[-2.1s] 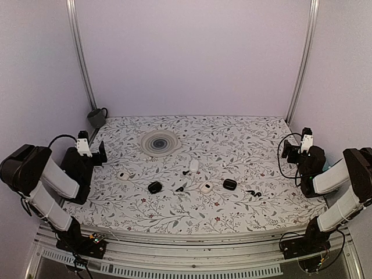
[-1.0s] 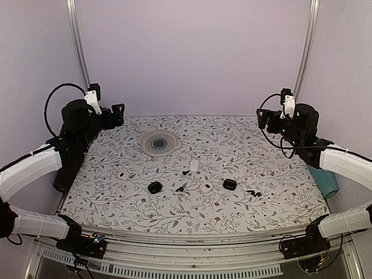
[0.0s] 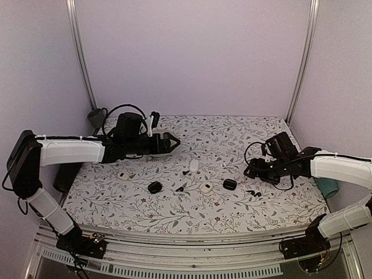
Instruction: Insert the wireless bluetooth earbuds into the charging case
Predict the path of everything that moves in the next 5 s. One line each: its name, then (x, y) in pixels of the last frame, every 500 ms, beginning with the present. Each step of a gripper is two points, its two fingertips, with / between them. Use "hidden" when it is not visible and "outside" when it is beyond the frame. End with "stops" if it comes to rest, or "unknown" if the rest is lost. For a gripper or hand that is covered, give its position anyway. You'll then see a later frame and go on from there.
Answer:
black charging case: (230, 184) (230, 184) (230, 184) (230, 184) (226, 183) (218, 181) (214, 180) (212, 180) (212, 180) (206, 174) (199, 169)
robot's left gripper: (164, 145)/(180, 143) (178, 151)/(193, 148) (179, 162)/(196, 157) (176, 157)/(192, 154) (177, 156)/(191, 154) (171, 152)/(185, 149) (170, 152)/(185, 149) (170, 152)/(185, 149) (172, 160)/(184, 155) (178, 168)/(186, 162) (187, 164)/(194, 158)
robot's right gripper: (245, 172)/(260, 177) (237, 182)/(251, 185) (230, 183)/(243, 185) (226, 185)/(238, 189) (216, 180)/(228, 185) (210, 178)/(225, 181) (207, 180)/(223, 180) (209, 181)/(225, 181) (208, 180)/(220, 179) (203, 173)/(214, 173) (194, 167)/(205, 166)

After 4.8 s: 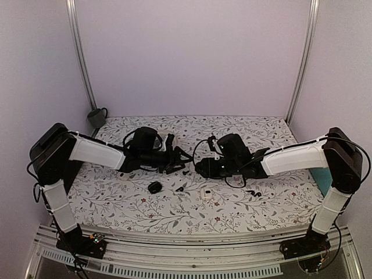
black charging case: (201, 169) (196, 167) (195, 169) (195, 167) (197, 160) (198, 155) (199, 151) (201, 143) (200, 136) (199, 133) (196, 128)
robot's left gripper: (185, 166)/(192, 159) (190, 167)/(197, 161) (196, 166)/(198, 164) (196, 166)/(198, 164) (195, 159)/(197, 158) (197, 154)/(198, 153) (197, 152)/(199, 151) (192, 147)/(195, 144) (187, 138)/(191, 136) (185, 138)/(188, 137) (188, 138)/(190, 137)
robot's right gripper: (197, 168)/(208, 168) (193, 168)/(204, 165) (192, 170)/(202, 167) (189, 171)/(206, 166) (204, 162)/(211, 163) (201, 158)/(203, 160) (202, 156)/(203, 158) (204, 146)/(204, 148) (205, 140)/(204, 142) (203, 137)/(202, 139) (200, 133)/(200, 134)

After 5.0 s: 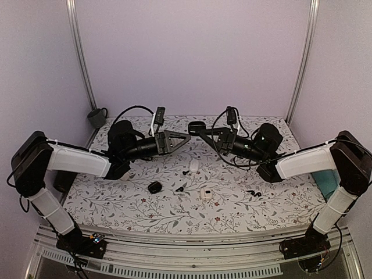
black charging case: (196, 128) (195, 128) (194, 129) (194, 130) (194, 131) (195, 144) (195, 151) (195, 149) (195, 142) (195, 138) (195, 137)
robot's left gripper: (188, 139)/(190, 137) (190, 135)/(191, 134) (191, 135)/(191, 134) (191, 135)/(192, 134) (192, 136)/(192, 135) (191, 148)/(190, 150) (190, 153)/(190, 154) (190, 152)/(189, 153) (191, 146)/(190, 148) (192, 141)/(191, 143) (192, 138)/(191, 139)
robot's right gripper: (200, 133)/(200, 135) (198, 133)/(198, 135) (198, 134)/(198, 135) (197, 135)/(197, 136) (197, 135)/(197, 138) (200, 140)/(203, 142) (197, 149)/(199, 147) (199, 152)/(199, 151) (198, 146)/(199, 146) (198, 140)/(198, 140) (197, 140)/(198, 140)

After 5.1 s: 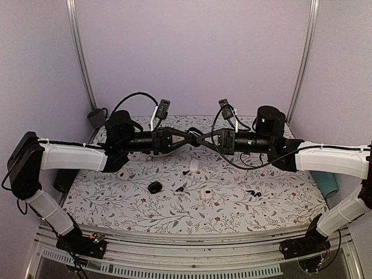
black charging case: (195, 137) (194, 146) (192, 152) (186, 147) (181, 139) (177, 134) (178, 139) (179, 142) (178, 141) stops
black earbud: (257, 194) (257, 194) (257, 194) (257, 194) (257, 194) (257, 194) (257, 194) (257, 194) (257, 194) (254, 191) (252, 188)
robot's left gripper: (192, 138)/(191, 139) (192, 147)/(191, 148) (188, 154)/(187, 157) (180, 147)/(180, 151) (178, 144)/(178, 148) (173, 134)/(172, 138) (173, 140)/(173, 144) (175, 144)/(175, 148) (174, 143)/(174, 147) stops
robot's right gripper: (197, 140)/(198, 140) (197, 145)/(200, 144) (202, 142)/(208, 141) (208, 141)/(217, 141) (208, 148)/(214, 148) (203, 146)/(208, 142) (240, 156)/(251, 163) (252, 184)/(263, 197) (251, 185)/(260, 199) (246, 179)/(255, 192) (245, 172)/(256, 181)

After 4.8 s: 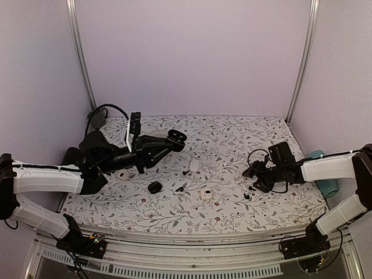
robot's right gripper: (243, 174)/(253, 184) (246, 175)/(259, 182) (247, 180)/(259, 185) (242, 184)/(254, 188) (242, 182)/(253, 186) (246, 180)/(254, 180) (245, 186)/(256, 184) (243, 191)/(253, 191) (244, 186)/(253, 187) (247, 186)/(254, 186) (243, 189)/(251, 190)

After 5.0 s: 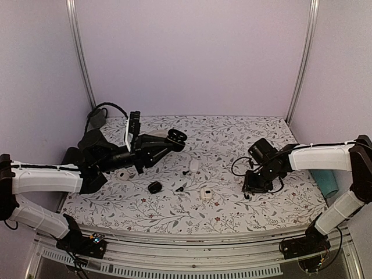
robot's right gripper: (243, 190)/(251, 191) (245, 186)/(252, 187) (247, 184)/(254, 182) (247, 186)/(254, 184) (246, 188)/(253, 186) stops

